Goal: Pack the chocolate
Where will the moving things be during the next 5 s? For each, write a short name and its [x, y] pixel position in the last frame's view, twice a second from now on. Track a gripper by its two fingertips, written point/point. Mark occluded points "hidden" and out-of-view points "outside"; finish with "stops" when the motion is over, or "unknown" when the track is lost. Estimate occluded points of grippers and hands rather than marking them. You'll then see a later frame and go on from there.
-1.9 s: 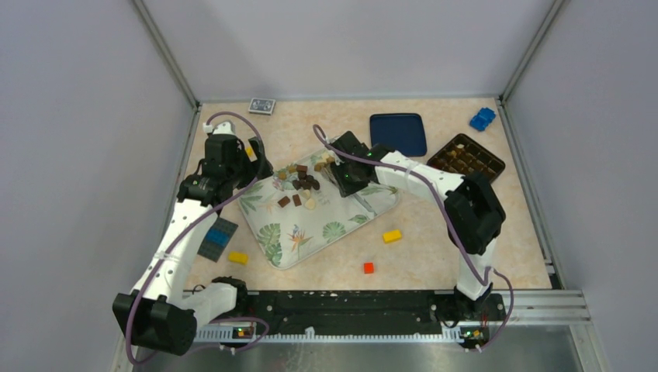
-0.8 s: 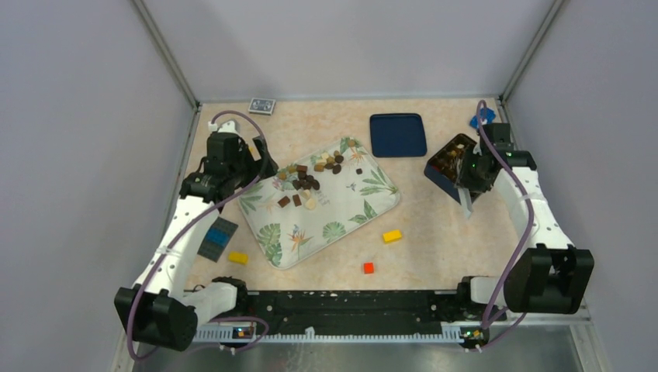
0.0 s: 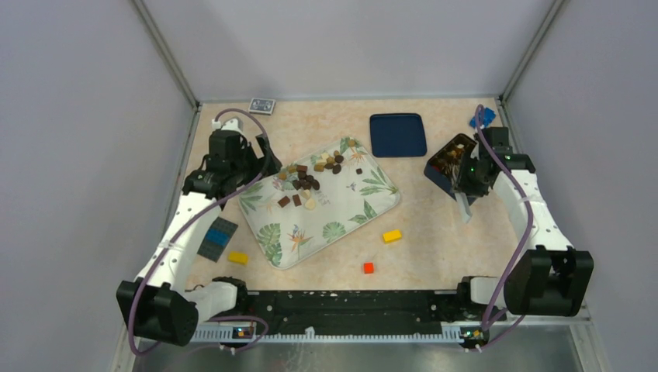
metal tongs: [461, 188] [464, 185] [392, 202] [349, 209] [342, 206] [340, 204] [418, 183] [466, 180] [478, 183] [480, 180] [458, 177]
dark oval chocolate: [316, 185] [316, 185] [316, 185] [316, 185] [316, 185] [315, 183] [407, 154] [465, 151] [479, 157] hidden hidden
robot's right gripper: [454, 191]/[462, 193] [456, 187]/[461, 189] [371, 190]/[375, 188] [341, 208]/[349, 204] [335, 209]/[344, 203] [337, 204]/[344, 200] [403, 173]/[412, 172] [470, 182]/[479, 185] [472, 186]/[481, 189] [471, 180]/[482, 185] [470, 178]/[474, 180]

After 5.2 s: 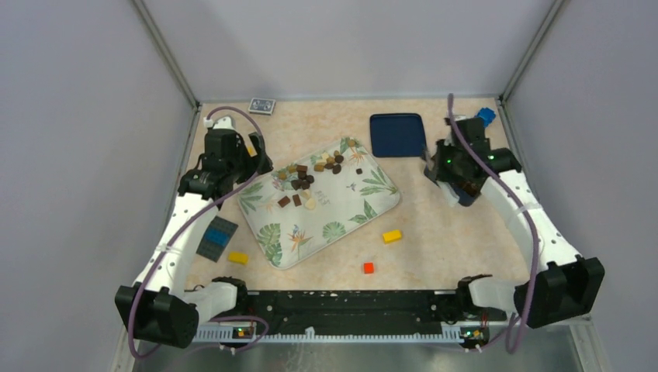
metal tongs: [439, 177] [359, 203] [348, 206] [339, 208] [376, 198] [444, 180] [488, 183] [486, 193] [484, 193] [441, 180] [360, 218]
cream square chocolate: [306, 194] [306, 194] [306, 194] [306, 193] [353, 177] [434, 152] [489, 152] hidden hidden hidden [477, 186]
robot's right gripper: [433, 175]/[438, 175] [353, 205]/[358, 202] [336, 209]/[345, 204] [331, 211]/[340, 206] [334, 208]/[339, 204] [407, 169]/[414, 168] [484, 186]/[491, 190] [479, 195]/[486, 199] [478, 193]/[488, 198] [440, 179]/[443, 180] [355, 220]/[359, 217]

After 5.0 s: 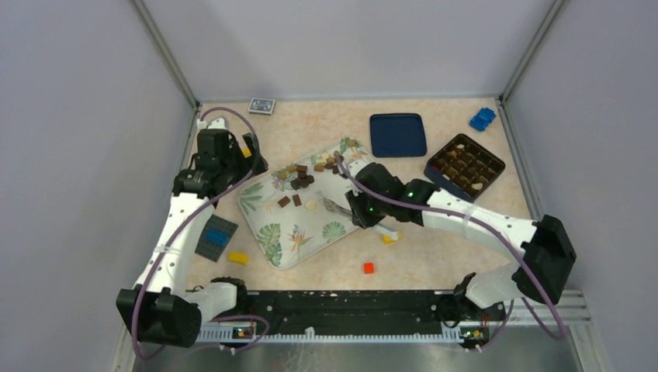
metal tongs: [360, 218] [348, 223] [376, 208] [417, 188] [458, 167] [487, 178] [486, 176] [493, 178] [488, 177] [426, 167] [371, 186]
round white chocolate: [311, 204] [311, 204] [350, 186] [402, 161] [455, 135] hidden hidden hidden hidden hidden [495, 169]
robot's right gripper: [355, 220]/[359, 217] [342, 226]/[350, 218] [336, 226]/[345, 218] [340, 216]/[347, 210] [448, 165]/[459, 167] [478, 181]/[487, 186] [481, 177]/[490, 182] [488, 179]/[497, 184] [486, 177]/[497, 183] [432, 160]/[437, 161] [360, 192]/[367, 189]

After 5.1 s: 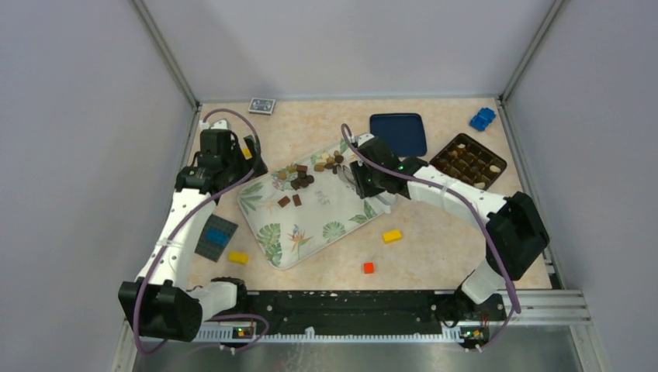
metal tongs: [364, 189] [362, 188] [359, 189] [360, 186] [409, 174] [475, 167] [479, 169] [477, 167] [478, 165] [439, 166] [386, 180]
dark rounded chocolate: [336, 169] [336, 169] [336, 169] [337, 164] [394, 146] [476, 136] [480, 146] [479, 146] hidden hidden hidden
robot's right gripper: [359, 191]/[367, 188] [354, 191]/[364, 186] [348, 191]/[359, 186] [352, 189]/[359, 185] [381, 176]/[390, 173] [487, 168]/[496, 172] [475, 171]/[483, 175] [472, 166]/[480, 170] [472, 165]/[481, 170] [461, 155]/[466, 157] [350, 201]/[356, 198]

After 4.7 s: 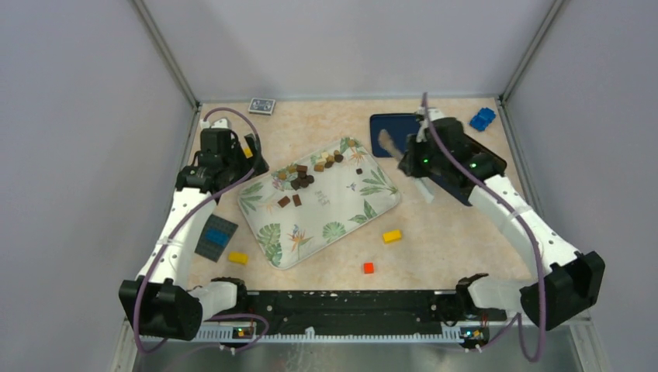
metal tongs: [406, 166] [369, 192] [331, 218] [326, 216] [384, 183] [460, 180] [480, 181] [484, 174] stops
brown rectangular chocolate: [296, 200] [296, 200] [296, 200] [298, 190] [368, 150] hidden hidden hidden hidden hidden hidden
robot's right gripper: [402, 165]/[407, 164] [331, 222]/[338, 217] [318, 227]/[328, 219] [322, 220]/[324, 219] [371, 178]/[375, 177] [468, 180]/[473, 182] [478, 185]/[483, 187] [482, 172]/[486, 174] stops

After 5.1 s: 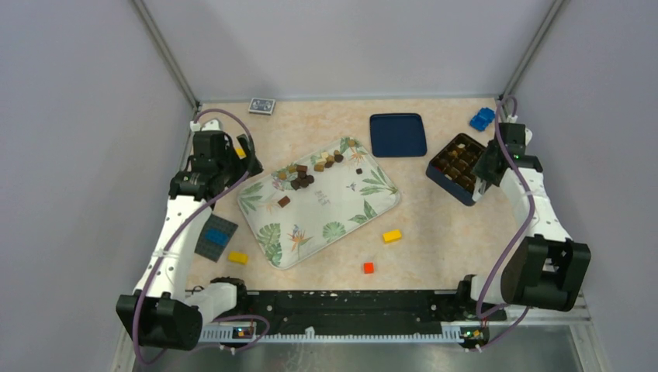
metal tongs: [485, 174] [487, 173] [453, 174] [433, 212] [425, 221] [427, 228] stops
dark blue lid: [398, 135] [398, 135] [398, 135] [398, 135] [398, 135] [398, 135] [398, 135] [399, 135] [398, 141] [397, 150] [395, 158]
robot's left gripper: [232, 178]/[260, 165] [231, 177]/[259, 164] [232, 177]/[260, 164] [235, 177]/[262, 164] [239, 178]/[266, 166] [246, 176]/[272, 164] [252, 177]/[278, 166] [257, 180]/[282, 169] [268, 176]/[290, 164] [318, 156]/[337, 143] [355, 151]/[371, 136]
robot's right gripper: [479, 173]/[487, 177] [479, 172]/[489, 177] [448, 166]/[457, 168] [428, 209]/[436, 211] [419, 218]/[436, 220] [404, 179]/[426, 181] [371, 143]/[385, 143] [368, 138]/[371, 138] [371, 136]/[371, 136] [376, 134]/[377, 134] [376, 157]/[377, 157]

